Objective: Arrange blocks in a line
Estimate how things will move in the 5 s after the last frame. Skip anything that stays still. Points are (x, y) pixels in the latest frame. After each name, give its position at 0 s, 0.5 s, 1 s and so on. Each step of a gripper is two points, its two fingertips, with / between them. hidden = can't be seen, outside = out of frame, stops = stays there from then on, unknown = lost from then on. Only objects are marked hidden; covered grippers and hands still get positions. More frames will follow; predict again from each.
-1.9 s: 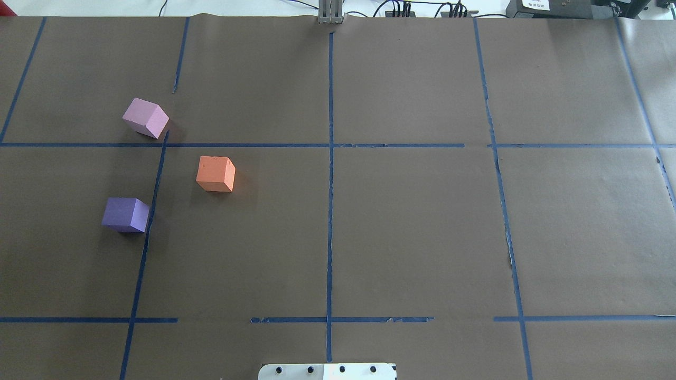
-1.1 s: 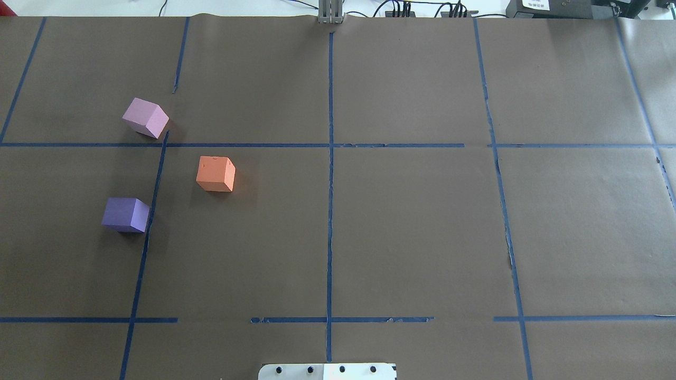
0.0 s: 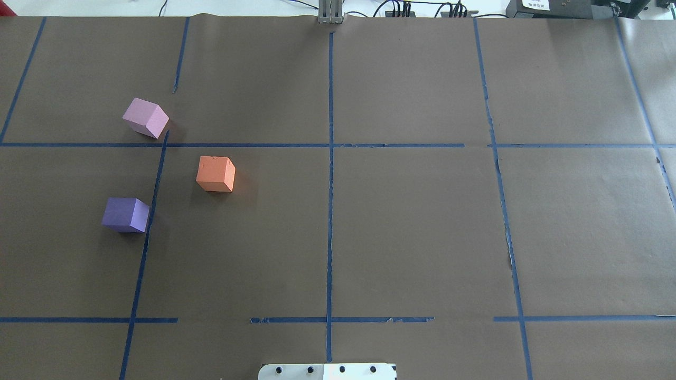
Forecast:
orange block: (215, 173) (215, 173) (215, 173) (215, 173) (215, 173) (215, 173) (215, 173) (215, 173) (213, 173) (209, 166) (164, 138)
robot's left gripper: outside (8, 92)/(51, 101) (96, 117)/(138, 121) (152, 147)/(192, 144) (182, 163)/(221, 158) (194, 172)/(233, 168) (191, 172)/(229, 167) (192, 169)/(229, 165) (192, 169)/(228, 165) (198, 163)/(221, 160) (165, 132)/(187, 129)

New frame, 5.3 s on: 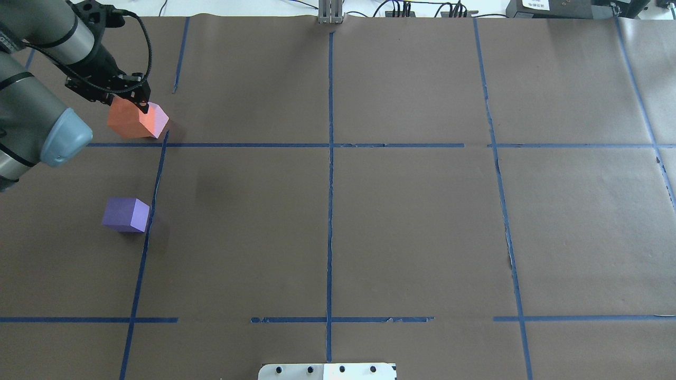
orange block: (131, 118) (110, 128) (119, 138) (127, 153) (129, 159) stops
robot's left gripper: (123, 111)/(147, 111) (99, 120)/(122, 122) (109, 130)/(131, 131) (120, 147)/(141, 149) (119, 153)/(140, 155) (109, 151)/(146, 154) (91, 124)/(129, 127) outside/(35, 86) outside outside outside

